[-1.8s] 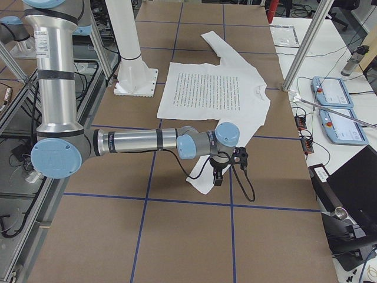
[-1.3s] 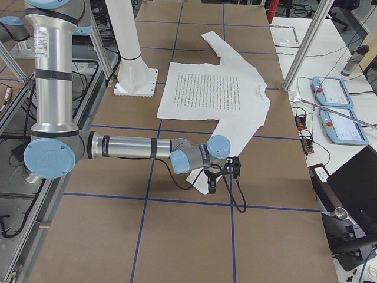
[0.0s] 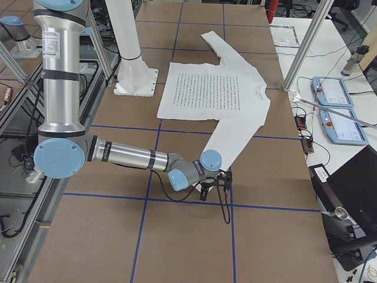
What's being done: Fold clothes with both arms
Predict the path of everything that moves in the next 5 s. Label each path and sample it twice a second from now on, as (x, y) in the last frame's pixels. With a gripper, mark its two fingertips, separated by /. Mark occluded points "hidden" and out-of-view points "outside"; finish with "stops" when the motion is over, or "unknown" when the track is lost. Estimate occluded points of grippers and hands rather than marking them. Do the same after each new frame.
white long-sleeve printed shirt: (219, 101) (219, 101) (219, 101) (219, 100) (219, 99) (219, 96) (218, 92) (217, 89) stops
robot's right gripper: (207, 181)/(203, 197) (207, 183)/(204, 198) (208, 187)/(206, 194) (209, 185)/(209, 186) (213, 167)/(213, 167) (231, 126)/(231, 126) (242, 81)/(242, 81) (226, 64)/(226, 64) (224, 59)/(224, 59) (223, 58)/(223, 58) (222, 56)/(220, 59)

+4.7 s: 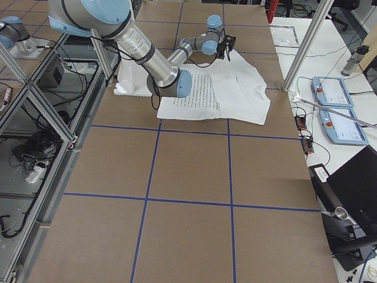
robot's left gripper: outside (219, 0)/(216, 4) (218, 13)/(216, 17) (216, 24)/(214, 27) (213, 29)/(212, 32) (214, 30)/(212, 33) (214, 31)/(212, 34) (213, 32)/(212, 34) (213, 33)/(213, 33) (214, 33)/(214, 33) (216, 32)/(216, 32)
robot's right gripper: (222, 58)/(222, 59) (222, 53)/(220, 58) (227, 64)/(221, 76) (234, 86)/(229, 100) (233, 93)/(228, 107) (233, 95)/(228, 108) stops

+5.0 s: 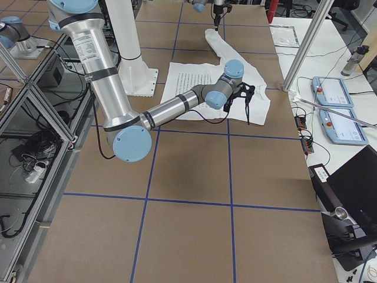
robot's left gripper: (216, 32)/(216, 32) (217, 41)/(217, 41) (220, 55)/(220, 55) (222, 72)/(222, 72) (214, 90)/(214, 90) (209, 99)/(209, 99) (211, 102)/(211, 102) (212, 102)/(212, 103) (211, 86)/(212, 89) (208, 60)/(208, 61) (205, 45)/(204, 46)
robot's right gripper: (233, 96)/(227, 110) (233, 100)/(227, 114) (233, 112)/(227, 127) (227, 125)/(222, 142) (226, 125)/(222, 142) (226, 124)/(221, 141) (226, 124)/(221, 141) (226, 123)/(221, 140) (222, 115)/(216, 131) (205, 97)/(197, 110) (184, 95)/(174, 106)

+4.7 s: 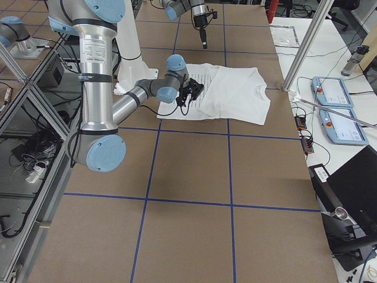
robot's left gripper: (206, 50)/(206, 51) (205, 44)/(204, 45) (204, 44)/(204, 45) (204, 44)/(204, 45) (204, 44)/(204, 45) (205, 44)/(205, 45) (205, 45)/(205, 46) (185, 52)/(186, 56) (168, 59)/(170, 64) stops
robot's right gripper: (195, 94)/(186, 106) (176, 99)/(165, 108) (167, 107)/(157, 114) (164, 110)/(154, 117) (162, 113)/(153, 119) (159, 116)/(156, 117) (157, 113)/(156, 114) (157, 109)/(157, 109) stops

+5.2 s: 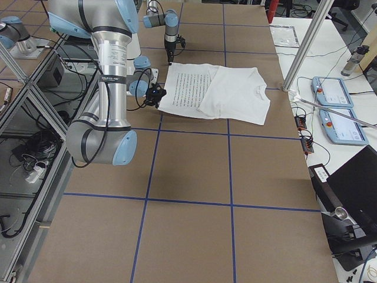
white long-sleeve printed shirt: (215, 93) (211, 91) (207, 89) (203, 86) (207, 86) (215, 87) (221, 87) (224, 87) (228, 87) stops
robot's left gripper: (169, 62)/(170, 66) (170, 64)/(170, 64) (164, 55)/(164, 55) (155, 51)/(155, 51) (167, 48)/(168, 48) (192, 47)/(192, 47) (213, 44)/(213, 44) (231, 51)/(231, 51) (242, 55)/(242, 55) (243, 57)/(243, 57) (243, 56)/(244, 58)
robot's right gripper: (157, 108)/(157, 108) (157, 107)/(157, 108) (153, 105)/(153, 105) (150, 101)/(149, 101) (164, 91)/(163, 91) (194, 90)/(194, 90) (223, 94)/(223, 94) (242, 101)/(242, 101) (249, 106)/(249, 106) (249, 110)/(249, 110) (250, 107)/(248, 110)

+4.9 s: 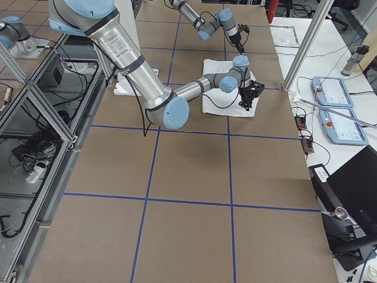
white long-sleeve printed shirt: (229, 88) (229, 88) (229, 88) (229, 88) (229, 88) (227, 89) (225, 91) (202, 99) (190, 103) (184, 104) (184, 104)
robot's left gripper: (243, 57)/(243, 57) (243, 55)/(245, 57) (243, 54)/(245, 56) (242, 53)/(244, 56) (242, 53)/(244, 56) (242, 53)/(244, 56) (241, 53)/(243, 55) (226, 50)/(228, 51) (204, 53)/(207, 55) (188, 63)/(192, 66) (188, 69)/(192, 72)
robot's right gripper: (249, 109)/(248, 110) (249, 100)/(243, 108) (223, 97)/(215, 106) (210, 103)/(201, 111) (209, 106)/(201, 113) (205, 110)/(205, 110) (195, 107)/(195, 107) (165, 103)/(164, 103) (143, 104)/(143, 104) (174, 90)/(165, 99) (199, 87)/(189, 98)

